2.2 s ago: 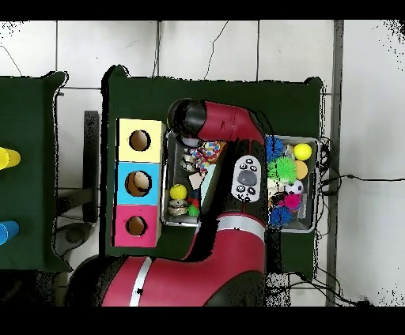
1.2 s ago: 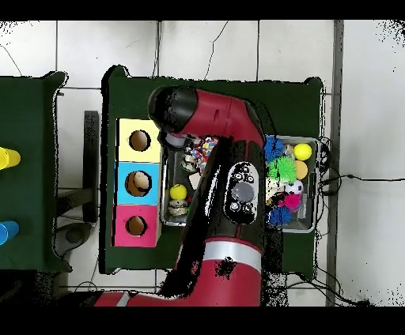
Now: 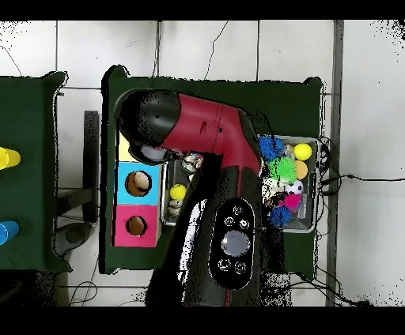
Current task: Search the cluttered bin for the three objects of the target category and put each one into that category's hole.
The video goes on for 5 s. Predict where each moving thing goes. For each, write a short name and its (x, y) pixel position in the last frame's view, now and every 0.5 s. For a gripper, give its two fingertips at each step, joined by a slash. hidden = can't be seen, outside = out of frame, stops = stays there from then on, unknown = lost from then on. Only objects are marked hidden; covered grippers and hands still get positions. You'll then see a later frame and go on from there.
gripper: (169, 147)/(169, 147) (178, 148)/(178, 148) (199, 148)/(199, 148) (213, 141)/(213, 141) (214, 136)/(214, 136) (213, 134)/(214, 134) (207, 131)/(219, 133) (205, 123)/(217, 125) (204, 122)/(216, 125) (204, 125)/(215, 128) (205, 125)/(214, 127)

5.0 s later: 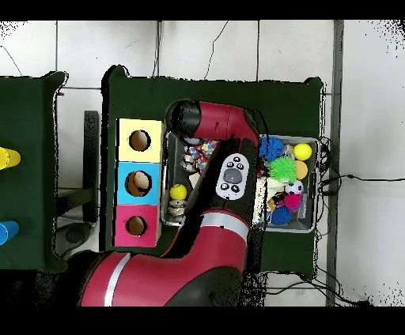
polka-dot cloth: (206, 154) (205, 154) (203, 154) (186, 161) (168, 163) (148, 164) (127, 163) (130, 162) (136, 156) (137, 144) (136, 137)
gripper: (204, 125)/(215, 128) (209, 126)/(209, 126) (208, 128)/(208, 128) (196, 145)/(196, 145) (186, 143)/(186, 143) (168, 140)/(168, 140) (140, 140)/(140, 140) (143, 141)/(143, 141) (154, 136)/(154, 136) (149, 118)/(149, 118) (144, 111)/(144, 111)

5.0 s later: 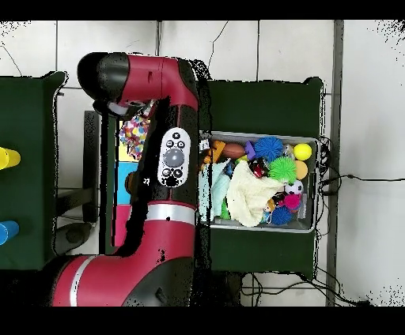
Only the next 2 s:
polka-dot cloth: (136, 137) (136, 137) (133, 143) (127, 151) (128, 159)
gripper: (144, 111)/(144, 111) (146, 112)/(146, 112) (147, 119)/(147, 119) (142, 129)/(142, 129) (148, 137)/(148, 137)

